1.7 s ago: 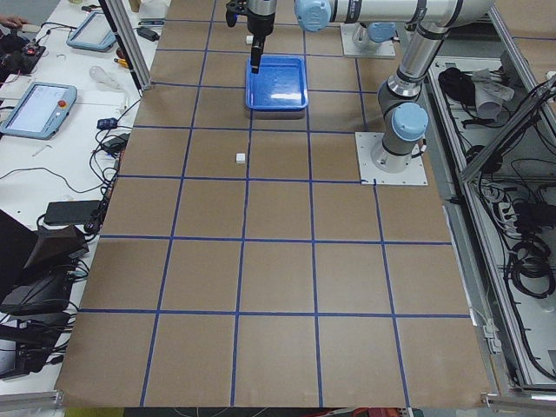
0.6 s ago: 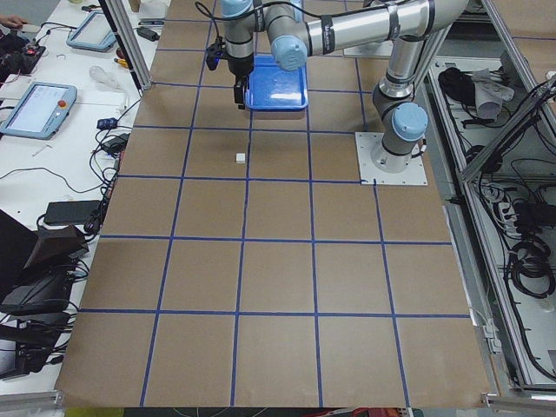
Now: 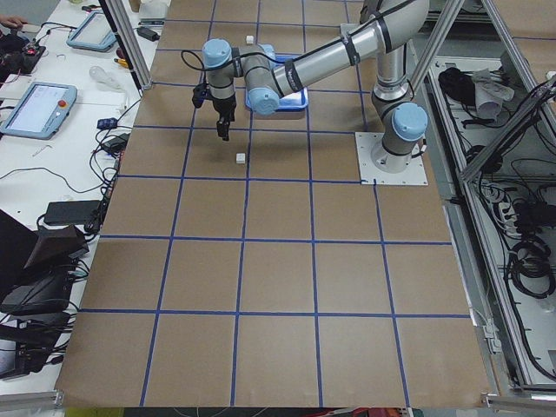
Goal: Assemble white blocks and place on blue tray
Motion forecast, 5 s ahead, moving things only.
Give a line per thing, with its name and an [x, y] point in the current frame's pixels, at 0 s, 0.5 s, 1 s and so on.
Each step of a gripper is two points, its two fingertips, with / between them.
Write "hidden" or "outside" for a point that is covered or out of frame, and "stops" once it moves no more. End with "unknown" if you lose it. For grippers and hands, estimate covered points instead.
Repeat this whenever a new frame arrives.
white block: [241, 158] [241, 158] [241, 158] [241, 158] [241, 151] [243, 133] [255, 110] [270, 87] [274, 83] [277, 86] [279, 89]
right gripper: [225, 141]/[223, 129] [231, 151]/[230, 139] [236, 161]/[236, 148] [239, 164]/[240, 154] [240, 155]/[241, 148] [242, 137]/[243, 130] [254, 114]/[255, 107] [270, 90]/[270, 83] [274, 85]/[274, 79] [277, 90]/[277, 83] [277, 93]/[277, 86]
left gripper: outside outside outside outside [232, 13]/[251, 15] [238, 25]/[257, 26] [241, 34]/[258, 34] [243, 40]/[257, 40] [246, 40]/[254, 40] [248, 37]/[256, 37] [251, 38]/[260, 38]

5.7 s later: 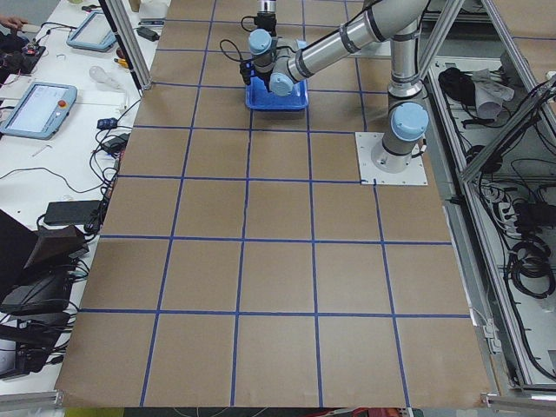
left gripper: [262, 55]/[271, 55] [267, 66]/[276, 66] [270, 74]/[279, 74] [271, 76]/[279, 76] [271, 78]/[280, 78] [272, 79]/[280, 79] [272, 79]/[281, 79] [269, 75]/[279, 76] [259, 62]/[275, 63] [251, 50]/[272, 52] outside

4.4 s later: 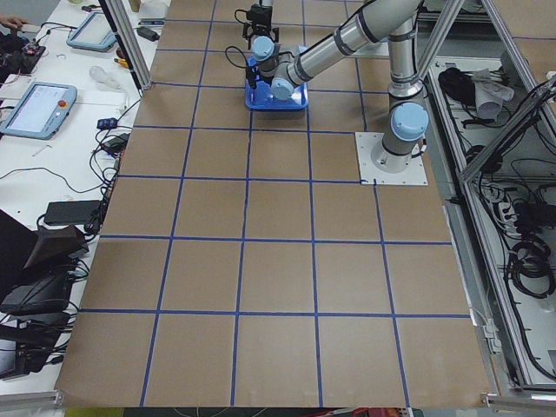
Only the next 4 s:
right gripper: [275, 89]/[275, 83] [274, 90]/[274, 82] [274, 90]/[274, 80] [269, 89]/[269, 78] [255, 83]/[255, 71] [245, 76]/[243, 66] [249, 74]/[248, 63] [252, 71]/[253, 61] [255, 68]/[255, 57]

